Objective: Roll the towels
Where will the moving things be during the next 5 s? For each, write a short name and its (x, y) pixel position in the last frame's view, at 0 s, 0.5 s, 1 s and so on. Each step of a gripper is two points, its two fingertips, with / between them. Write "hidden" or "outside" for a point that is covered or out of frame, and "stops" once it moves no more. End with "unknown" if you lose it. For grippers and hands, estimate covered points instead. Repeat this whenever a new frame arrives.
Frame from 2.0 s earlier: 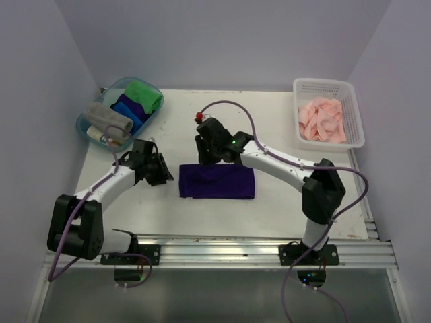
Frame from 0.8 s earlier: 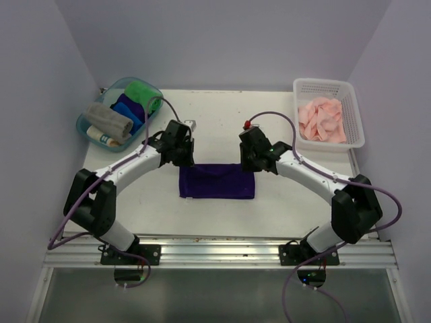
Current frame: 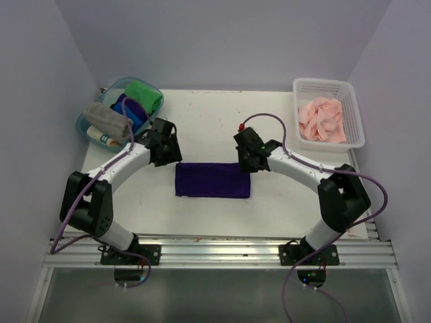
folded dark purple towel: (213, 180) (214, 180) (220, 180) (220, 175) stops
robot's left gripper: (167, 163)/(180, 160) (178, 184)/(186, 182) (192, 163)/(200, 163) (200, 142)/(212, 143) (197, 165)/(207, 166) (204, 164)/(213, 164) (201, 155)/(211, 156) (196, 198)/(205, 198) (200, 203)/(208, 203) (200, 205)/(209, 205) (200, 207)/(207, 207)
robot's right gripper: (242, 170)/(245, 170) (243, 165)/(244, 165) (252, 191)/(253, 191) (241, 192)/(242, 191) (240, 185)/(241, 185) (238, 192)/(238, 192) (239, 189)/(241, 188) (237, 200)/(245, 199) (235, 203)/(241, 202) (235, 206)/(240, 206) (236, 206)/(239, 206)

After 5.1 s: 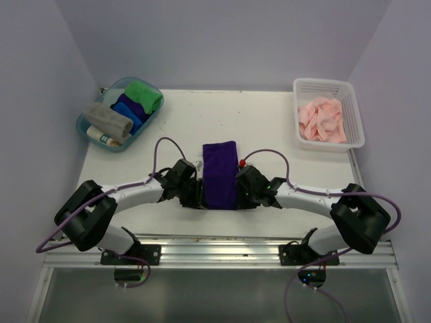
folded dark purple towel: (220, 176) (220, 175) (220, 172) (220, 169) (221, 167) stops
robot's left gripper: (200, 207)/(207, 207) (203, 208)/(204, 208) (204, 202)/(204, 202) (208, 186)/(208, 186) (204, 178)/(204, 178) (206, 178)/(206, 178) (205, 178)/(205, 178) (196, 171)/(209, 169) (204, 169)/(209, 167) (206, 168)/(210, 167) (206, 165)/(211, 164)
robot's right gripper: (236, 206)/(239, 206) (237, 206)/(238, 206) (238, 200)/(238, 200) (237, 188)/(237, 188) (238, 179)/(238, 179) (237, 174)/(243, 174) (233, 180)/(233, 180) (227, 173)/(227, 173) (231, 168)/(231, 168) (232, 169)/(233, 169) (232, 165)/(233, 165)

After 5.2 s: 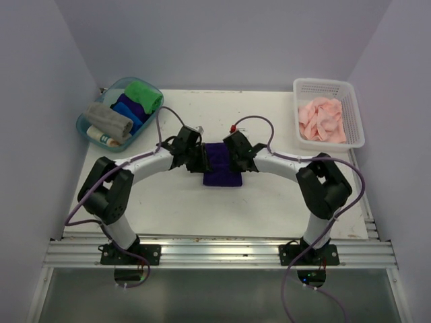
folded dark purple towel: (222, 165) (226, 176) (228, 181) (228, 181) (228, 181) (228, 182) (228, 182) (227, 183) (226, 184) (223, 184) (221, 186)
robot's left gripper: (207, 170)/(212, 169) (207, 172)/(212, 171) (205, 168)/(212, 167) (195, 163)/(205, 162) (184, 172)/(195, 170) (187, 187)/(204, 182) (197, 183)/(209, 179) (204, 182)/(205, 181) (202, 183)/(203, 183) (196, 184)/(202, 181) (187, 176)/(198, 172)
robot's right gripper: (234, 169)/(234, 168) (229, 187)/(229, 187) (219, 190)/(229, 187) (206, 198)/(216, 189) (215, 196)/(215, 196) (213, 197)/(214, 197) (213, 197)/(213, 197) (205, 199)/(216, 190) (203, 196)/(211, 189) (205, 194)/(205, 193) (206, 194)/(206, 194)

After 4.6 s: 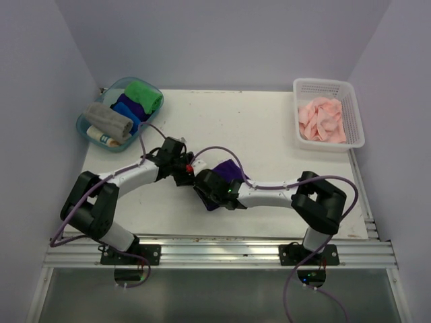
robot's left gripper: (193, 183)/(203, 178) (188, 176)/(197, 171) (195, 173)/(199, 171) (204, 178)/(208, 177) (209, 177)/(212, 176) (215, 178)/(217, 178) stops
robot's right gripper: (205, 194)/(205, 194) (206, 193)/(206, 193) (210, 190)/(210, 190) (211, 189)/(211, 189) (212, 188)/(212, 188) (215, 186)/(220, 189) (213, 193)/(224, 190) (221, 198)/(223, 197) (220, 203)/(220, 203) (221, 200)/(228, 198) (216, 192)/(217, 191)

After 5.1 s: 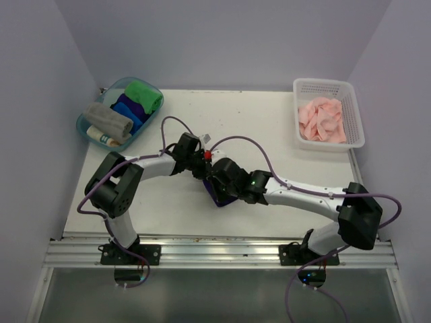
robot's left gripper: (217, 178)/(219, 178) (217, 178)/(219, 178) (217, 178)/(219, 178) (217, 178)/(219, 178) (217, 178)/(219, 178) (216, 178)/(220, 177) (200, 170)/(212, 167) (191, 177)/(208, 173) (199, 180)/(215, 175) (207, 182)/(215, 179) (208, 183)/(214, 181)
robot's right gripper: (213, 193)/(214, 192) (221, 191)/(222, 191) (224, 193)/(225, 193) (214, 192)/(220, 188) (212, 197)/(221, 189) (216, 193)/(218, 192) (216, 192)/(217, 192) (218, 192)/(219, 191) (218, 192)/(219, 192) (218, 193)/(219, 192) (216, 188)/(227, 183)

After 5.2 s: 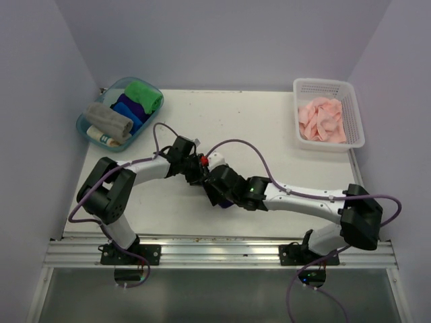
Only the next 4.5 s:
robot's left gripper: (207, 183)/(213, 181) (207, 183)/(213, 181) (199, 181)/(214, 175) (199, 173)/(213, 168) (208, 173)/(221, 168) (213, 175)/(225, 171) (213, 176)/(225, 171) (214, 175)/(226, 171) (214, 175)/(226, 171) (203, 169)/(218, 164)
robot's right gripper: (210, 193)/(221, 185) (216, 197)/(223, 191) (222, 193)/(222, 193) (220, 191)/(220, 191) (217, 192)/(217, 192) (218, 191)/(222, 191) (215, 191)/(229, 185) (209, 198)/(222, 188) (221, 193)/(222, 192) (221, 189)/(222, 189)

